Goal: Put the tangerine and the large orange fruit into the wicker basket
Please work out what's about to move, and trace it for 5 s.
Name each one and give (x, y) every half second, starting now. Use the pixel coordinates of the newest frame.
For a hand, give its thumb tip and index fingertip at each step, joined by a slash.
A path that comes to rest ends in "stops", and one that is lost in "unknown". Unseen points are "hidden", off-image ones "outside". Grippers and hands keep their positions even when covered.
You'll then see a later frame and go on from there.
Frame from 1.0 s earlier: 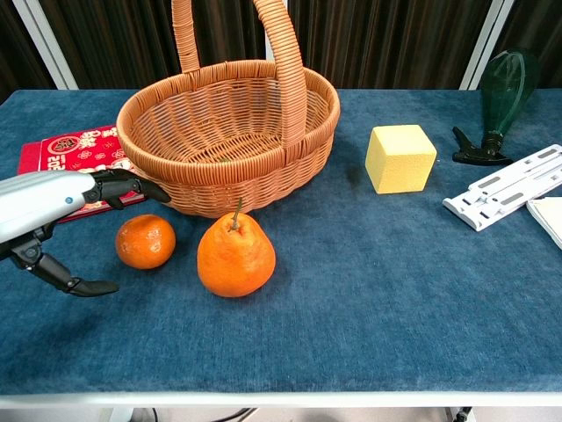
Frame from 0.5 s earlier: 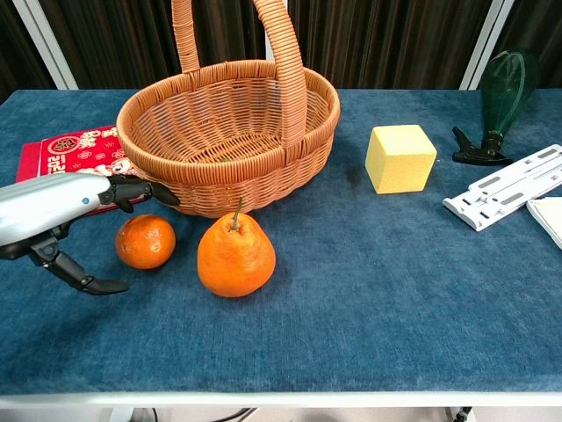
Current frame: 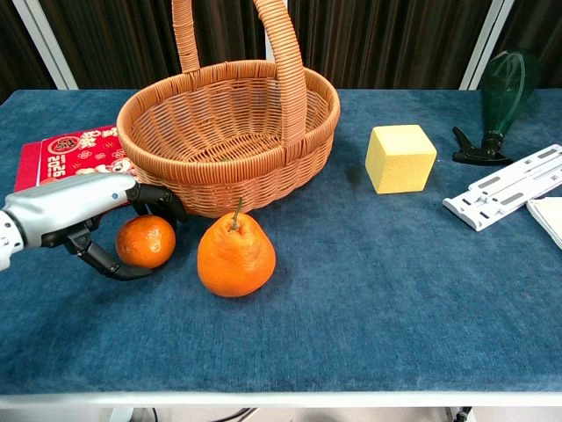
small tangerine: (146, 242) (110, 216) (93, 119) (174, 98) (215, 121) (211, 127) stops
five-fingered robot hand: (150, 272)/(185, 221) (118, 245)/(147, 197) (107, 149)/(130, 101) (187, 125)/(204, 85) (221, 140)/(242, 96) (215, 128)/(240, 76) (80, 142)/(107, 93) (47, 253)/(84, 192) (115, 306)/(158, 202) (193, 309)/(236, 199) (235, 306)/(280, 209)

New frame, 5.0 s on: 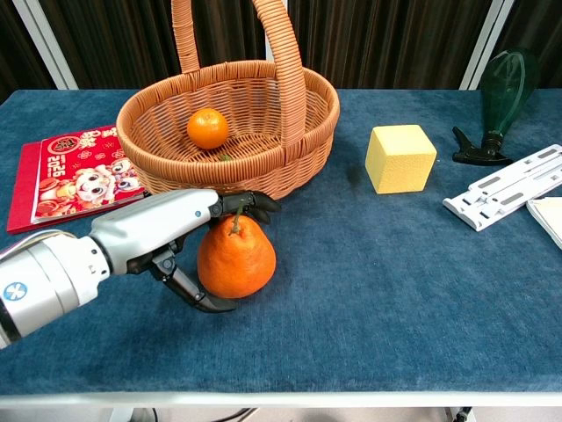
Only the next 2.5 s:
large orange fruit with stem: (236, 255) (232, 258) (167, 135) (179, 102) (227, 126) (256, 133)
five-fingered robot hand: (235, 306)/(280, 209) (236, 295)/(266, 236) (180, 175)/(202, 110) (190, 135)/(205, 75) (226, 144)/(243, 75) (194, 128)/(219, 38)

